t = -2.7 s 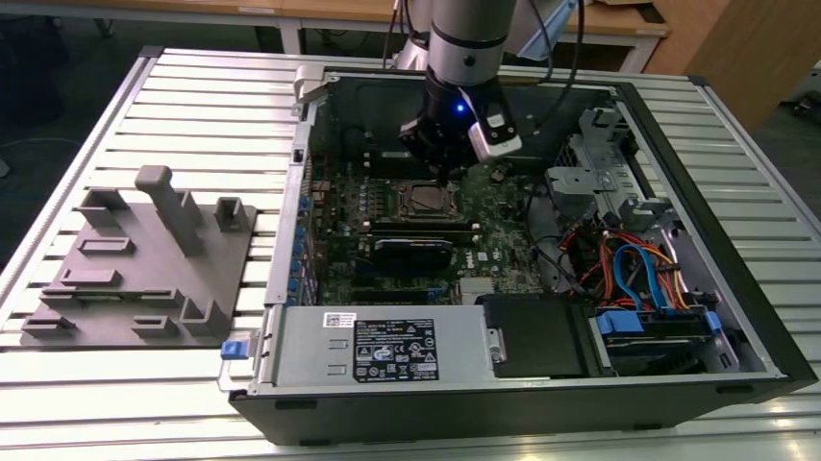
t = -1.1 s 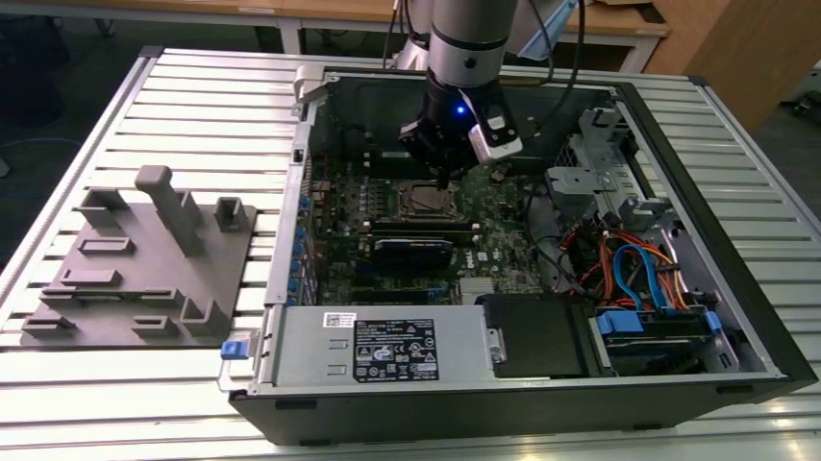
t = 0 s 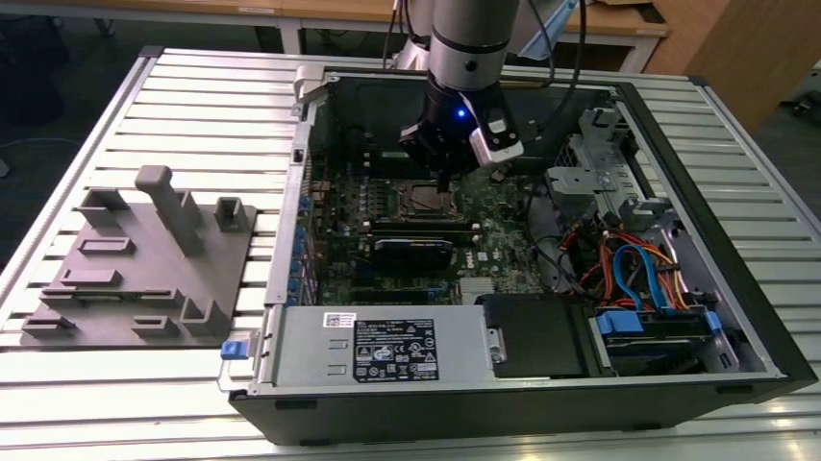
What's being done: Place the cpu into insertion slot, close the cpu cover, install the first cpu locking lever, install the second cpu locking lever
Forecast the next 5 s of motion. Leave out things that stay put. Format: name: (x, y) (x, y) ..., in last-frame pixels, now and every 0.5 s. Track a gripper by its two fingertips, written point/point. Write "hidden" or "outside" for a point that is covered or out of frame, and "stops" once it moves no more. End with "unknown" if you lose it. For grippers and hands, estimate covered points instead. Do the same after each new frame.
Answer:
gripper: (440, 195)/(440, 195) (440, 195)/(440, 195) (440, 195)/(440, 195) (438, 196)/(438, 196) (439, 200)/(439, 200) (439, 204)/(439, 204) (439, 204)/(438, 204) (439, 205)/(439, 205) (439, 210)/(439, 210) (436, 212)/(436, 212) (433, 213)/(433, 213)

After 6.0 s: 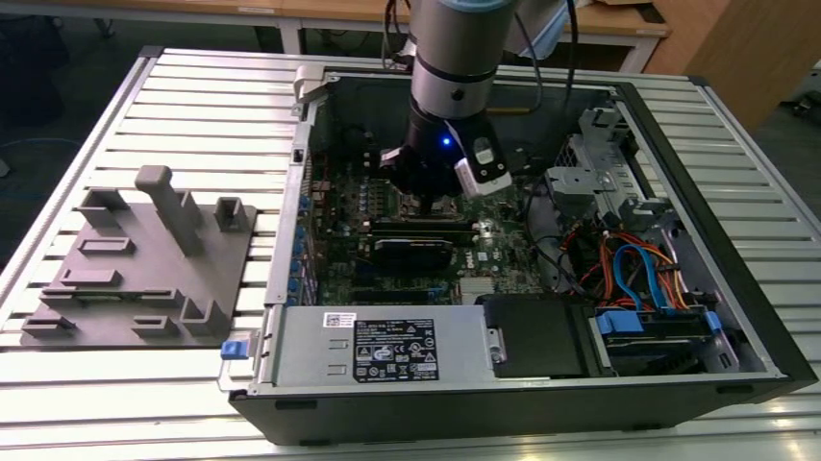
gripper: (421, 217)/(421, 217) (417, 219)/(417, 219) (416, 221)/(416, 221) (413, 220)/(413, 220) (410, 221)/(409, 221) stops

